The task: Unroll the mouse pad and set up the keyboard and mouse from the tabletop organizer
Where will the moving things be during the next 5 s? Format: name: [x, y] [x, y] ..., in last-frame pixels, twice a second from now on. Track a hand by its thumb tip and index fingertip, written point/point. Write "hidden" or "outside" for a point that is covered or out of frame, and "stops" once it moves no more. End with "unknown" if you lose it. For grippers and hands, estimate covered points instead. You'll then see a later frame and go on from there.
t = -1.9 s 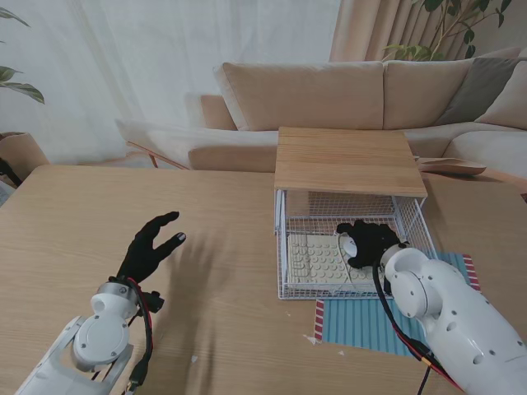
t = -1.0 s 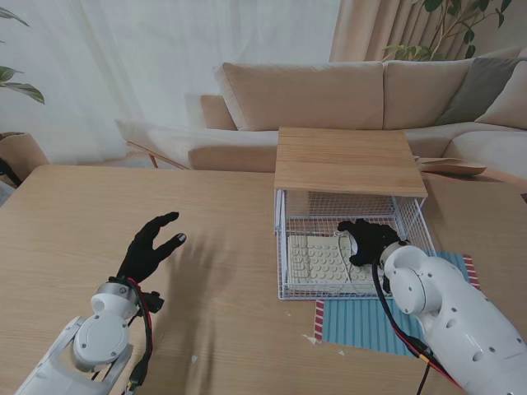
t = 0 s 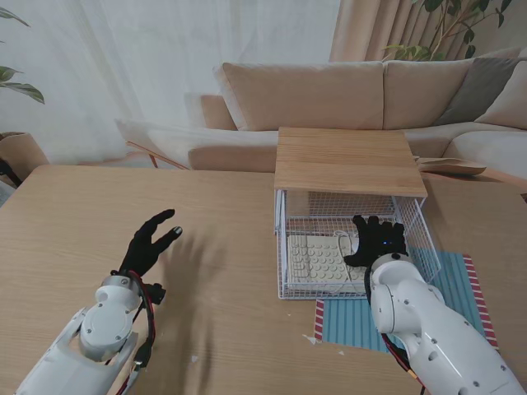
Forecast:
white computer mouse: [369, 250] [370, 250] [371, 251] [375, 252] [379, 252] [376, 246] [368, 239] [372, 226] [405, 223] [436, 235] [459, 256]
right robot hand: [346, 260]/[356, 218] [353, 265]/[363, 225] [360, 266]/[368, 228] [364, 266]/[371, 230] [369, 265]/[373, 230] [365, 260]/[366, 224] [359, 254]/[357, 218] [363, 242]/[358, 202] [394, 238]/[392, 195] [423, 250]/[426, 204] [444, 269]/[452, 225]

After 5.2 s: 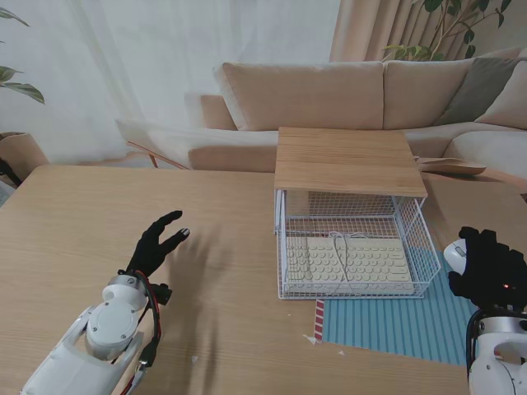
white computer mouse: [467, 264] [469, 288] [458, 308] [449, 313] [446, 316] [446, 316] [447, 317] hidden hidden hidden hidden
right robot hand: [451, 276]/[462, 232] [452, 298]/[468, 257] [442, 316]/[459, 277] [432, 320]/[449, 283] [429, 321]/[447, 284] [433, 312]/[453, 272] [413, 281]/[421, 238] [365, 251]/[361, 213] [331, 242]/[323, 210] [327, 248]/[320, 219] [325, 252]/[321, 224]

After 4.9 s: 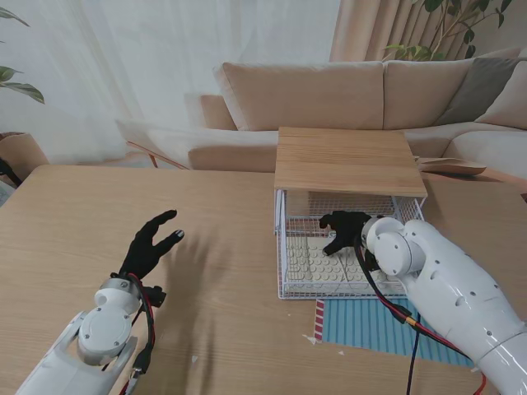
left robot hand: [181, 234]/[175, 212] [208, 263]/[203, 218] [247, 274]/[246, 213] [271, 292]/[280, 229] [281, 293]/[290, 232] [289, 287]/[299, 229] [292, 284]/[303, 229] stops
right robot hand: [325, 252]/[321, 225] [323, 251]/[319, 224] [324, 250]/[321, 224] [324, 250]/[322, 225] [323, 249]/[322, 225] [323, 249]/[322, 226] [322, 248]/[322, 227] [320, 242]/[324, 228] [318, 237]/[326, 230] [325, 245]/[326, 230] [332, 253]/[327, 230]

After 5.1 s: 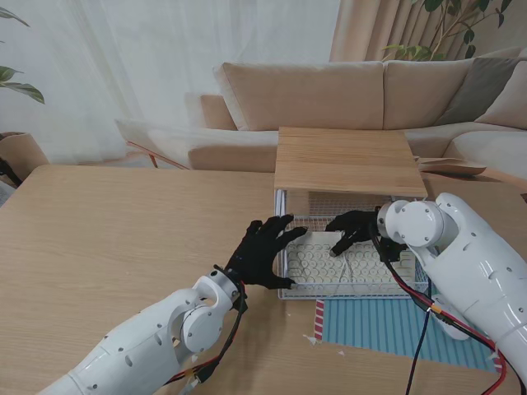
cream wired keyboard: [350, 263] [350, 259] [351, 256] [351, 253] [351, 247] [352, 241] [353, 235] [355, 225] [356, 220] [354, 216] [346, 214]
left robot hand: [294, 284]/[306, 230] [292, 281]/[302, 225] [290, 278]/[297, 220] [287, 275]/[293, 215] [278, 264]/[278, 206] [269, 253]/[262, 196] [260, 243]/[247, 188] [261, 239]/[248, 186] [262, 237]/[249, 187] [270, 231]/[260, 182] [279, 221]/[270, 173]
right robot hand: [333, 253]/[327, 230] [333, 251]/[327, 226] [333, 248]/[327, 222] [333, 245]/[327, 218] [335, 239]/[329, 212] [337, 234]/[331, 206] [338, 227]/[333, 199] [340, 218]/[333, 190] [343, 213]/[335, 184] [342, 209]/[333, 180] [337, 209]/[327, 179]

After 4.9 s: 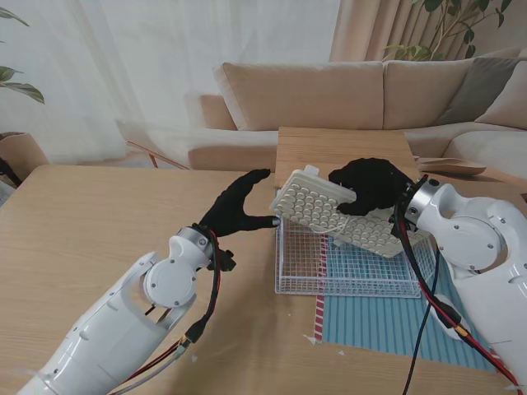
cream wired keyboard: [349, 215] [334, 213] [320, 209] [302, 202] [266, 190] [263, 194] [264, 194] [265, 194] [262, 193] [254, 182] [234, 175]
left robot hand: [278, 221]/[268, 172] [285, 221]/[277, 174] [275, 214]/[261, 184] [259, 207]/[242, 184] [223, 197]/[205, 174] [221, 202]/[203, 179] [220, 203]/[202, 179] [219, 204]/[201, 179] [217, 203]/[199, 179] [210, 192]/[189, 168] [189, 189]/[162, 167]
right robot hand: [340, 208]/[331, 179] [326, 210]/[315, 179] [313, 206]/[301, 176] [296, 201]/[283, 170] [261, 189]/[247, 160] [260, 193]/[246, 164] [268, 199]/[247, 165] [287, 207]/[271, 168] [287, 200]/[274, 169] [282, 189]/[270, 157] [261, 176]/[247, 145]

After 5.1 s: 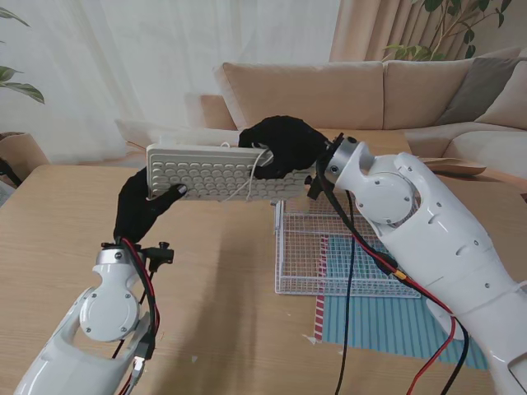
cream wired keyboard: [230, 174] [214, 203] [198, 233] [191, 254] [183, 262] [184, 264] [192, 265] stops
left robot hand: [184, 188]/[156, 167] [170, 216]/[143, 198] [155, 244]/[129, 230] [147, 263]/[124, 252] [141, 269]/[117, 263] [143, 267]/[120, 264] [149, 267]/[128, 263] [145, 271]/[131, 262] [148, 265]/[126, 246] [167, 248]/[146, 216] [185, 235]/[171, 192]
right robot hand: [256, 174]/[241, 142] [239, 201]/[224, 172] [220, 230]/[207, 204] [218, 245]/[203, 223] [222, 241]/[202, 222] [224, 220]/[206, 185] [250, 210]/[233, 164] [287, 227]/[277, 179] [294, 231]/[288, 183] [298, 234]/[293, 187] [300, 236]/[295, 191]

